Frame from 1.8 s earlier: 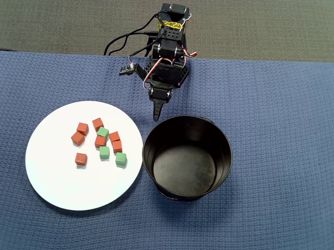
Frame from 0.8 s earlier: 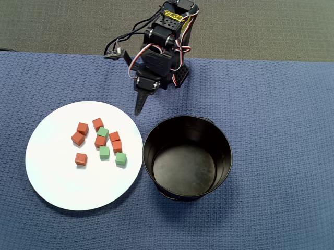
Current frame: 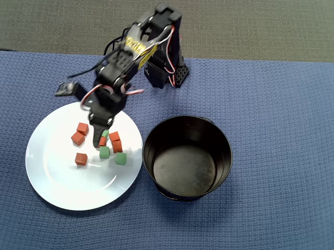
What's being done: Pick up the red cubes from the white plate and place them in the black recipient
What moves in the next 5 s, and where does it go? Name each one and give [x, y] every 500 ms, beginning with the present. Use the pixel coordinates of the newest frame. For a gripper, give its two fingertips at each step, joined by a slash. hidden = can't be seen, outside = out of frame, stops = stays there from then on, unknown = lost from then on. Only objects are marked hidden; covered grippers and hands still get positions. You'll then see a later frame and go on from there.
red cube: [81, 159] [81, 159] [81, 160] [95, 154] [108, 148] [158, 153] [202, 161] stops
gripper: [99, 135]/[97, 143] [84, 151]/[80, 161] [81, 157]/[78, 167] [80, 156]/[79, 161] [80, 144]/[79, 146] [160, 154]/[161, 155] [154, 147]/[156, 159] [94, 127]/[90, 137] [78, 131]/[73, 141] [78, 136]/[73, 146] [79, 138]/[77, 142]

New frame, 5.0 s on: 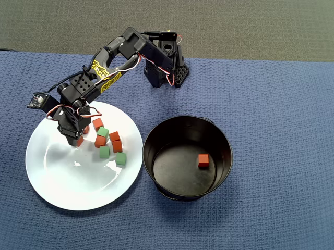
red cube: [77, 140] [74, 135] [137, 144] [198, 171] [210, 176] stops
red cube: [83, 128] [83, 128] [83, 128] [83, 128] [83, 128] [83, 128] [83, 128] [83, 128] [80, 128] [101, 139] [160, 161]
gripper: [79, 138]/[77, 142] [74, 135]/[73, 136] [129, 140]/[129, 141] [174, 147]/[177, 158] [84, 121]/[77, 131] [74, 120]/[70, 132] [76, 120]/[73, 131] [80, 124]/[78, 132] [83, 126]/[83, 128] [93, 137]/[92, 138] [171, 156]/[172, 158]

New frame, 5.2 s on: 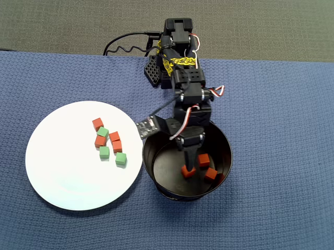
red cube: [188, 171] [198, 168] stops
red cube: [98, 124] [98, 124] [98, 124] [98, 124] [98, 124] [98, 125] [98, 125] [98, 124] [95, 125] [105, 134] [166, 157]
gripper: [181, 153]/[186, 166] [93, 120]/[89, 134] [79, 116]/[81, 129] [78, 117]/[82, 130] [85, 122]/[89, 133] [91, 126]/[95, 135] [93, 123]/[96, 132] [94, 122]/[96, 126] [92, 120]/[93, 122] [101, 135]/[101, 137] [172, 153]/[176, 160]

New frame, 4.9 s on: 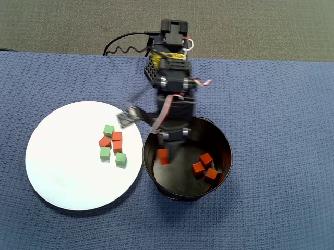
red cube: [164, 156] [175, 164] [186, 171] [190, 174] stops
red cube: [105, 142] [105, 142] [105, 142] [105, 142] [105, 142] [105, 142] [105, 142] [102, 144] [103, 144] [100, 143] [108, 134]
gripper: [165, 155]/[166, 157] [113, 133]/[114, 148] [77, 123]/[74, 137] [80, 128]/[73, 139] [92, 126]/[80, 134] [99, 132]/[89, 140] [104, 138]/[95, 147] [103, 142]/[98, 147] [106, 145]/[102, 151] [105, 144]/[104, 146] [103, 127]/[102, 128]

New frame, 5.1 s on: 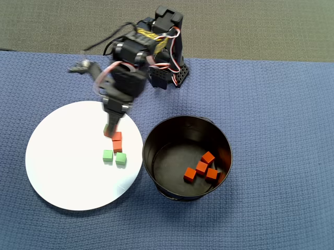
red cube: [208, 158] [205, 155] [204, 153] stops
red cube: [211, 175] [211, 168] [212, 165] stops
red cube: [201, 168] [198, 164] [196, 162] stops
red cube: [190, 174] [185, 182] [178, 185] stops
red cube: [110, 131] [155, 156] [172, 165] stops
gripper: [113, 130]/[112, 131] [190, 152]/[194, 161] [121, 135]/[128, 148] [99, 122]/[113, 130] [96, 125]/[109, 130] [104, 132]/[116, 136] [102, 137]/[116, 139] [99, 139]/[113, 140] [104, 142]/[118, 143] [107, 148]/[121, 149] [110, 149]/[121, 149]

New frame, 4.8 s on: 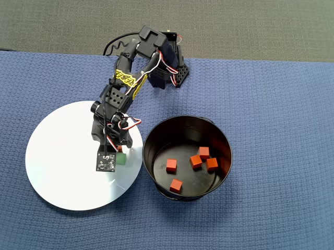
red cube: [117, 146] [116, 147] [115, 147] [116, 145] [160, 155] [196, 169] [200, 170] stops
gripper: [110, 148]/[122, 149] [109, 151]/[116, 152] [109, 151]/[111, 151] [110, 148]/[112, 149] [153, 159]/[154, 160] [171, 159]/[182, 179] [108, 132]/[102, 145] [108, 124]/[102, 140] [122, 126]/[119, 140] [122, 128]/[120, 142] [118, 129]/[116, 141]

